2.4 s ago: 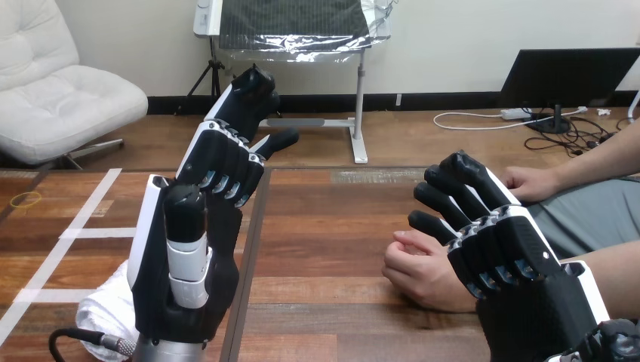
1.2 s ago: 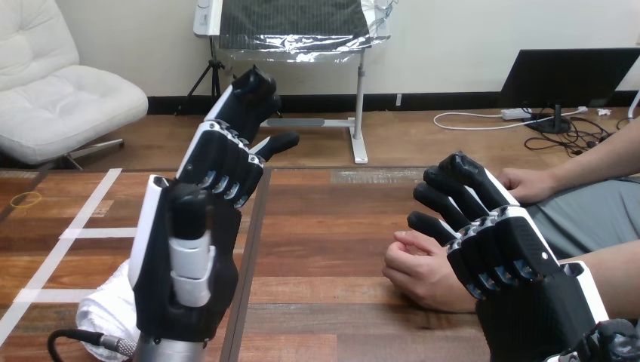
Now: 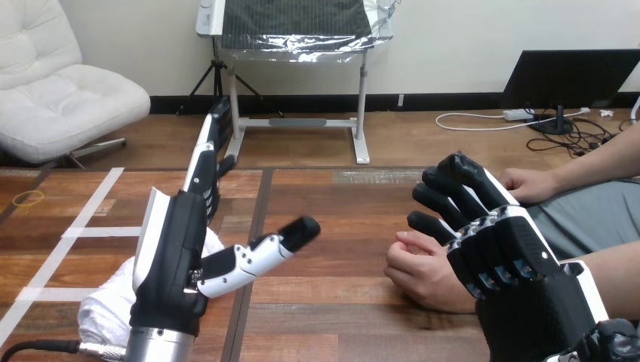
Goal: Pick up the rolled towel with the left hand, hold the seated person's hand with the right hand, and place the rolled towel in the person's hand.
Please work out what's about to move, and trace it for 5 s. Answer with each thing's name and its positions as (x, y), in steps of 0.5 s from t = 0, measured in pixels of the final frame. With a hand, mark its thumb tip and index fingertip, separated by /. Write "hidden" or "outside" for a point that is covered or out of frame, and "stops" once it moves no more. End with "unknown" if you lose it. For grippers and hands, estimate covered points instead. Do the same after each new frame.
left robot hand: (314, 224)/(225, 99) (303, 242)/(210, 117) (276, 253)/(187, 135) (245, 264)/(162, 153) (234, 270)/(152, 165) (222, 277)/(141, 176) (211, 283)/(131, 188) (211, 292)/(131, 206) (212, 293)/(134, 214) (214, 290)/(138, 215) (216, 288)/(142, 217)
right robot hand: (612, 328)/(451, 157) (612, 328)/(450, 157) (612, 328)/(449, 157) (612, 328)/(448, 157) (611, 328)/(445, 159) (611, 329)/(442, 162) (610, 329)/(439, 164) stops

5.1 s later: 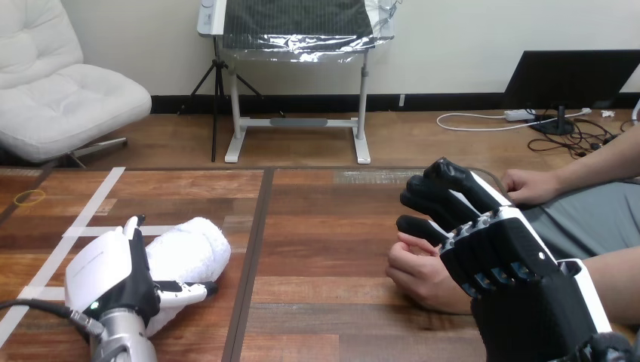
rolled white towel: (160, 280) (160, 277) (161, 275) (166, 278) (172, 280) (183, 281) (211, 268) (230, 231) (234, 184) (239, 146) (242, 148)
left robot hand: (216, 287)/(143, 217) (212, 290)/(148, 229) (208, 293)/(153, 238) (208, 298)/(155, 240) (207, 302)/(158, 242) (216, 303)/(168, 242) (246, 282)/(194, 226) (267, 244)/(208, 191) (278, 203)/(212, 143) (287, 170)/(216, 105) (291, 172)/(218, 107)
right robot hand: (608, 339)/(436, 162) (616, 341)/(444, 157) (622, 342)/(450, 153) (625, 345)/(452, 152) (627, 347)/(454, 151) (627, 344)/(456, 151) (604, 307)/(461, 151) (558, 265)/(464, 149) (517, 254)/(464, 150) (484, 248)/(466, 152) (485, 263)/(477, 161)

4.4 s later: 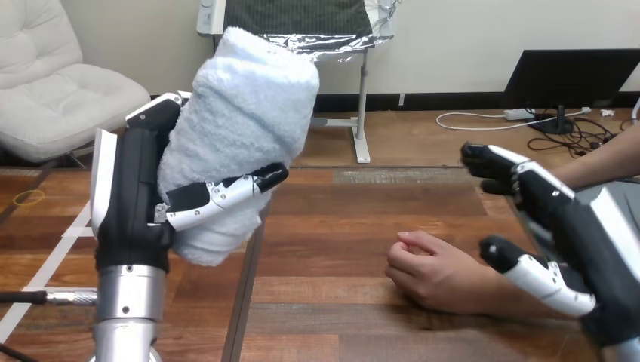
rolled white towel: (238, 146) (241, 148) (245, 149) (247, 149) stops
left robot hand: (286, 170)/(215, 105) (290, 172)/(218, 106) (294, 174)/(221, 107) (297, 175)/(223, 107) (299, 175)/(224, 106) stops
right robot hand: (484, 245)/(464, 150) (485, 260)/(475, 159) (486, 275)/(486, 168) (493, 291)/(493, 182) (504, 307)/(497, 199) (507, 328)/(492, 227) (508, 339)/(487, 242) (507, 340)/(486, 248) (507, 339)/(486, 250) (505, 335)/(484, 248) (505, 334)/(483, 252)

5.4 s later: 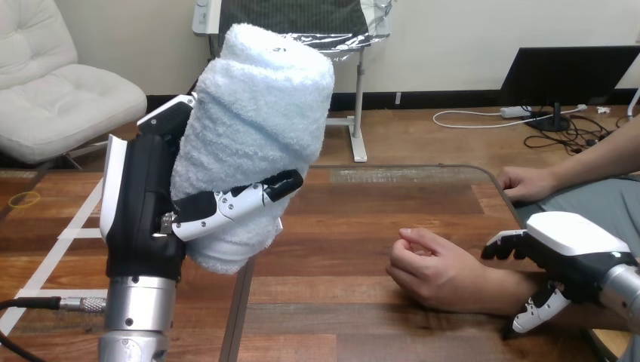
rolled white towel: (252, 147) (249, 145) (247, 143) (244, 141) (239, 141) (234, 141) (231, 140) (232, 140) (233, 142) (234, 146) (235, 148)
left robot hand: (302, 177)/(225, 106) (299, 176)/(222, 104) (297, 175)/(219, 102) (295, 174)/(215, 100) (292, 174)/(210, 100) (287, 174)/(205, 100) (284, 173)/(202, 99) (285, 173)/(203, 99) (285, 175)/(204, 102) (285, 177)/(206, 106) (285, 175)/(208, 109)
right robot hand: (505, 334)/(483, 256) (503, 331)/(487, 262) (502, 327)/(488, 264) (501, 324)/(489, 264) (502, 322)/(490, 263) (503, 321)/(491, 262) (505, 321)/(494, 261) (505, 321)/(498, 259) (505, 321)/(500, 262) (505, 323)/(503, 265) (506, 322)/(505, 264)

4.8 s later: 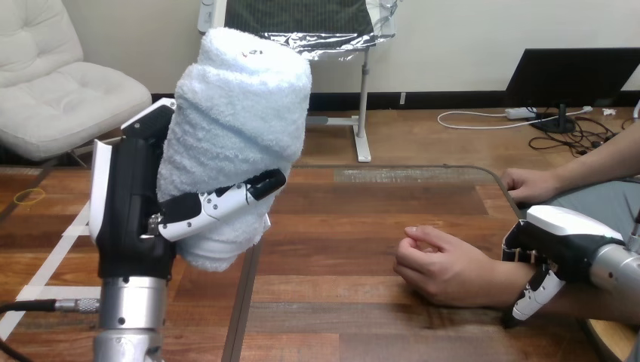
rolled white towel: (234, 148) (236, 148) (239, 153) (246, 158) (253, 153) (269, 152) (290, 161) (313, 173) (337, 184) (352, 190) (357, 192)
left robot hand: (284, 177)/(207, 108) (286, 173)/(210, 110) (289, 172)/(216, 118) (294, 174)/(225, 125) (298, 168)/(233, 121) (311, 167)/(250, 120) (329, 173)/(272, 129) (350, 186)/(298, 141) (372, 197)/(324, 151) (386, 203)/(339, 156) (390, 206)/(344, 158)
right robot hand: (506, 324)/(504, 266) (507, 320)/(507, 262) (505, 305)/(508, 247) (503, 283)/(508, 221) (499, 266)/(506, 202) (497, 256)/(505, 191) (495, 250)/(504, 183) (491, 245)/(501, 176) (487, 240)/(497, 170) (484, 237)/(494, 166) (480, 234)/(491, 162)
human hand on the left: (405, 230)/(408, 242) (407, 226)/(405, 238) (405, 209)/(392, 223) (404, 182)/(375, 202) (406, 159)/(369, 187) (405, 145)/(368, 177) (403, 135)/(369, 169) (397, 128)/(367, 158) (393, 129)/(364, 150) (397, 137)/(360, 145) (401, 143)/(351, 146)

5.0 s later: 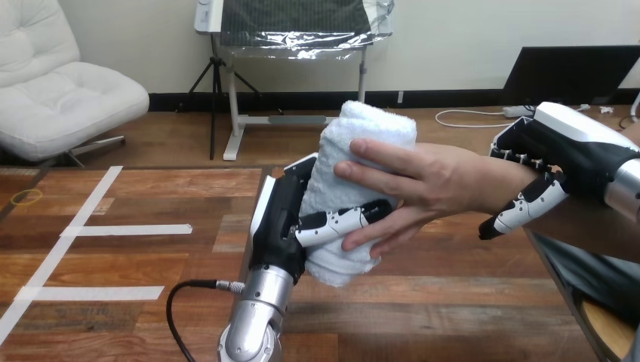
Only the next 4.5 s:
rolled white towel: (357, 192) (357, 198) (358, 199) (360, 200) (363, 195) (367, 190) (371, 185) stops
left robot hand: (390, 206)/(344, 158) (389, 211)/(345, 164) (390, 211)/(346, 165) (392, 211)/(347, 165) (386, 201)/(350, 160) (375, 189)/(352, 155) (344, 168)/(351, 149) (325, 160)/(349, 146) (316, 159)/(347, 144) (303, 155)/(344, 139)
human hand on the left: (401, 143)/(351, 146) (402, 148)/(348, 149) (402, 148)/(349, 148) (403, 149)/(352, 148) (406, 145)/(355, 141) (409, 142)/(359, 134) (412, 140)/(366, 128) (414, 139)/(369, 126) stops

